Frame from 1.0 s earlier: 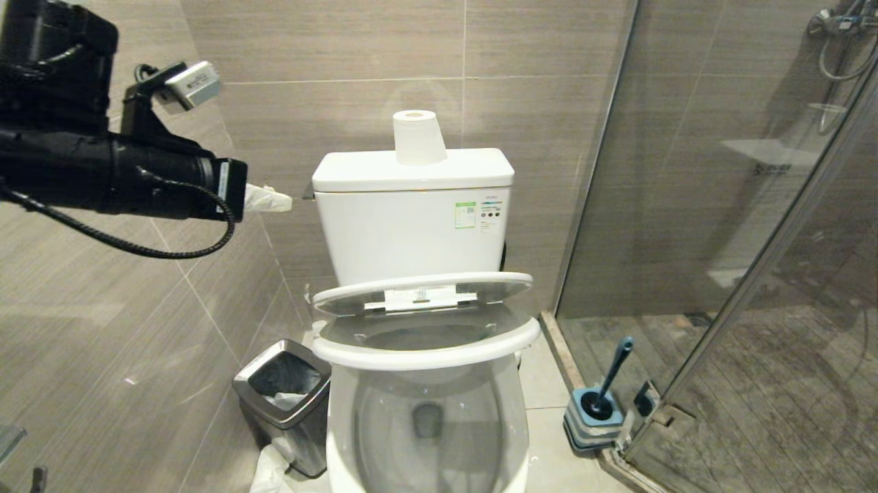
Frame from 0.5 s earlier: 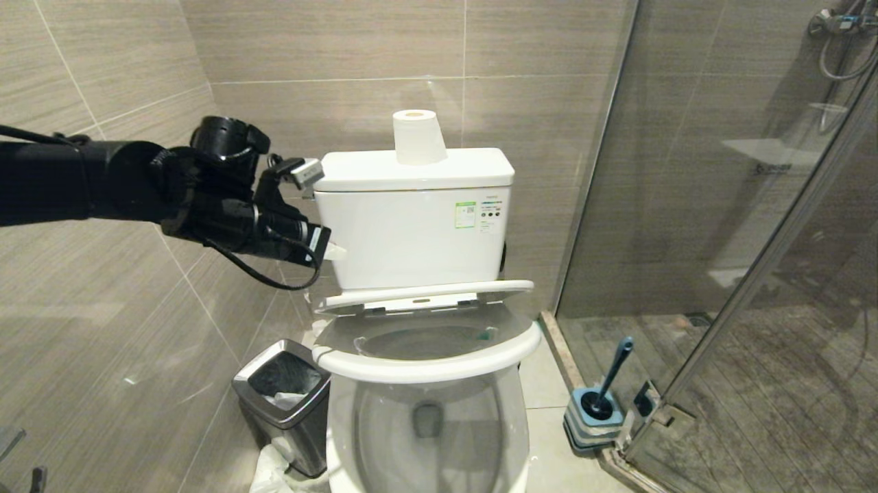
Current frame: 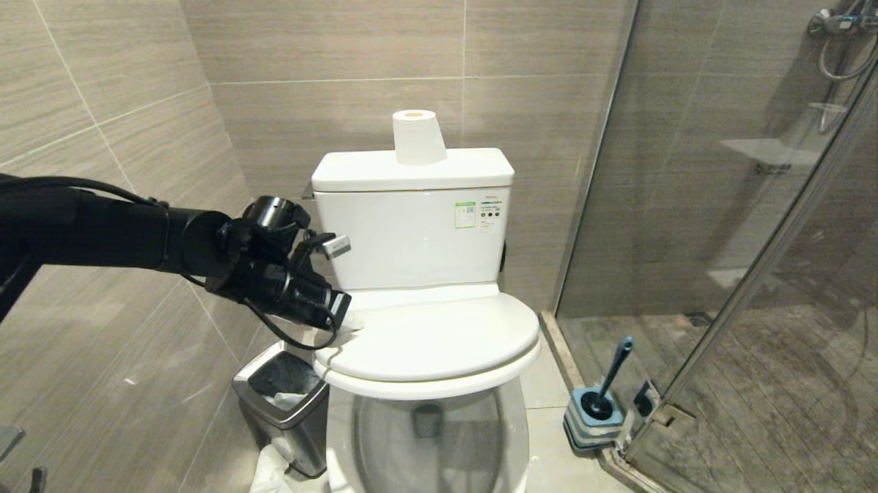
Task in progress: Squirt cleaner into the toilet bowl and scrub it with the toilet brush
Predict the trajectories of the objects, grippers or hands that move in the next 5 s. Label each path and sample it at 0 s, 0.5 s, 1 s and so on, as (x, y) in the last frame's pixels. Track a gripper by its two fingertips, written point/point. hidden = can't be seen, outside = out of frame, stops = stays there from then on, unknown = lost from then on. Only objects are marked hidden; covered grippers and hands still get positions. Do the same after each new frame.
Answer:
white toilet lid: (428, 337) (428, 359) (429, 375) (430, 389) (431, 397) (431, 402) stops
white toilet seat: (428, 359) (428, 376) (429, 389) (430, 399) hidden hidden hidden hidden hidden hidden hidden
robot's left gripper: (358, 322)/(359, 323) (371, 338)/(372, 338) (362, 339)/(363, 339) (343, 363)/(344, 363) (339, 379)/(340, 379) (343, 385)/(344, 385) (342, 387)/(343, 387) (335, 380)/(336, 380) (295, 324)/(296, 324) (240, 270)/(242, 270) (176, 199)/(177, 199)

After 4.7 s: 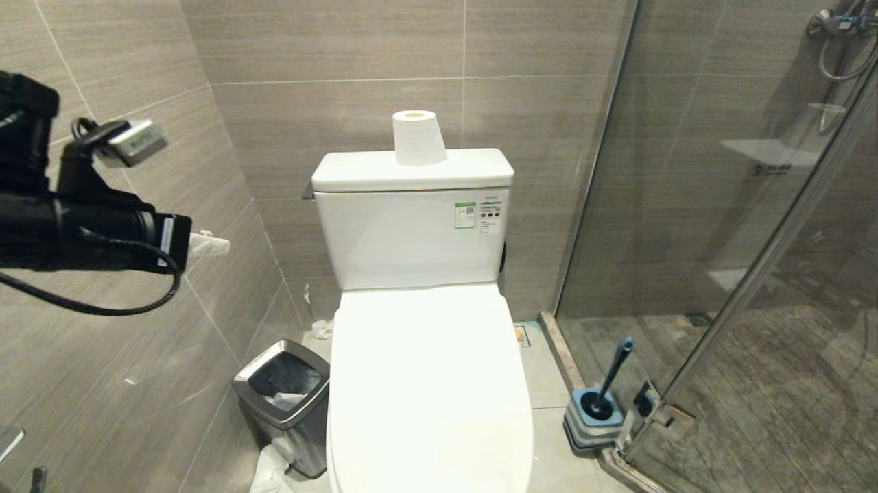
robot's left gripper: (221, 244)/(223, 244) (67, 110)/(68, 110) outside outside outside outside outside outside outside stops

